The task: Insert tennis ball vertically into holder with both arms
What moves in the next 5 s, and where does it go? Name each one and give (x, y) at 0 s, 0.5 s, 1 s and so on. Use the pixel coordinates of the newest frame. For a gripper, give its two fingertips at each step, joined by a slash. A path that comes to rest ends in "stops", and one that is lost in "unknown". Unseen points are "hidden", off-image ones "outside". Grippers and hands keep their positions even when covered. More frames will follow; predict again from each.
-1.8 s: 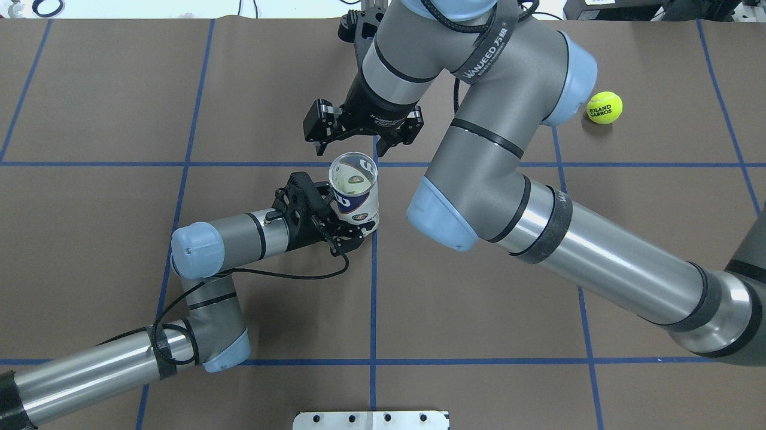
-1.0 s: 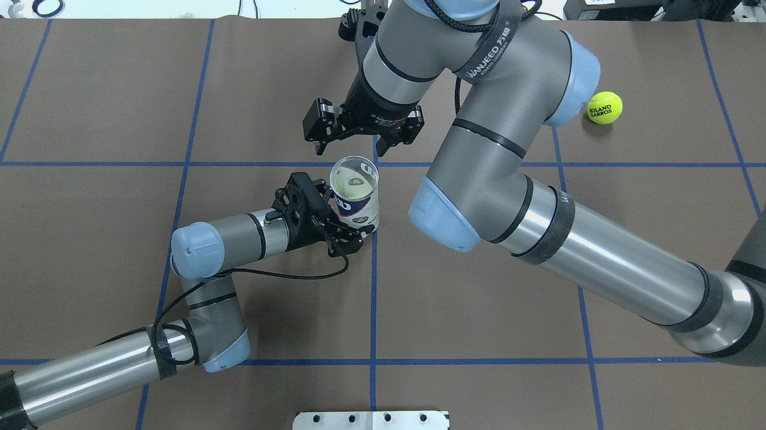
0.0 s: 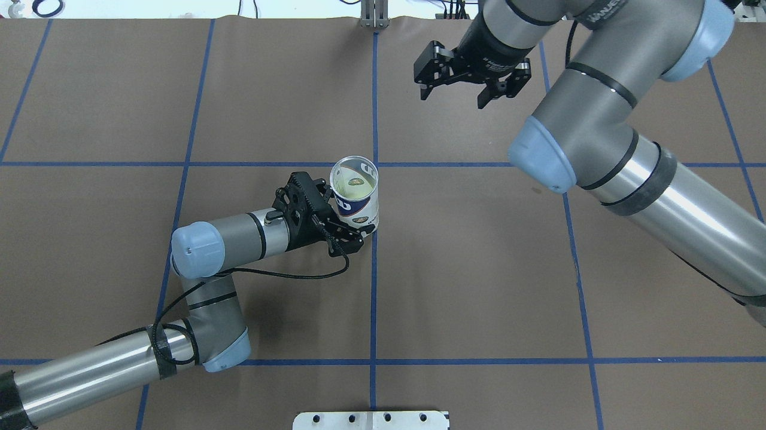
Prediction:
yellow tennis ball: hidden hidden (604, 107) (604, 107) (604, 107) (604, 107) (604, 107) (604, 108) (600, 102) (580, 85) (520, 83)
robot's right gripper: (429, 95)/(481, 103) (539, 76)/(586, 73) (572, 94)/(614, 87) (592, 102)/(631, 92) (599, 104)/(638, 93) (594, 105)/(632, 94) (587, 111)/(625, 100) (583, 113)/(620, 102) (585, 110)/(612, 102) (571, 77)/(598, 70) (506, 42)/(537, 44)

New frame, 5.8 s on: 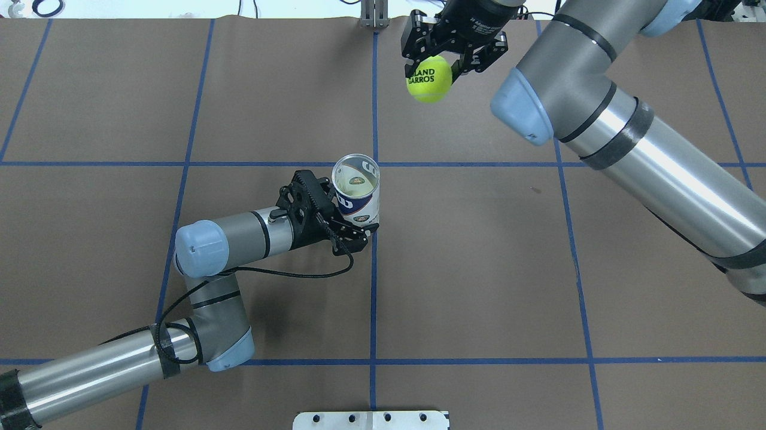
yellow tennis ball: (429, 79) (398, 102) (368, 126) (359, 146) (356, 166) (353, 181) (352, 186) (351, 192) (349, 204) (349, 197) (349, 197)
robot's left gripper: (354, 190)/(377, 225) (353, 190)/(376, 225) (354, 190)/(376, 226) (352, 190)/(375, 225) (352, 189)/(375, 225) (352, 189)/(375, 225) (350, 187)/(372, 222) (335, 186)/(357, 221) (296, 177)/(318, 213) (277, 161)/(297, 198) (207, 93)/(232, 126)
robot's right gripper: (406, 77)/(442, 84) (361, 103)/(399, 109) (344, 123)/(383, 128) (336, 141)/(376, 144) (335, 149)/(374, 152) (324, 150)/(378, 155) (318, 148)/(376, 156) (321, 150)/(380, 157) (338, 150)/(396, 158) (366, 141)/(422, 150) (468, 106)/(520, 116)

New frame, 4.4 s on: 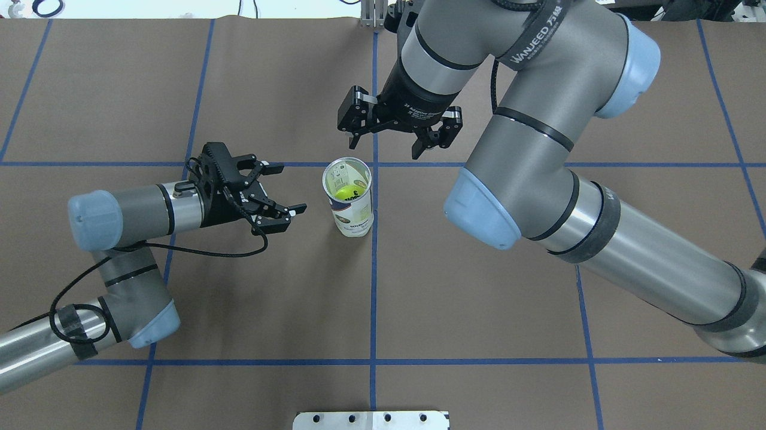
robot's left gripper: (284, 169)/(305, 206) (231, 110)/(253, 146) (140, 57)/(174, 80) (107, 81)/(143, 98) (21, 70)/(65, 85) outside outside outside outside outside outside
robot's right gripper: (355, 145)/(412, 154) (439, 114)/(492, 125) (580, 100)/(629, 101) (690, 99)/(736, 92) (733, 120)/outside (759, 123)/outside outside outside outside outside outside

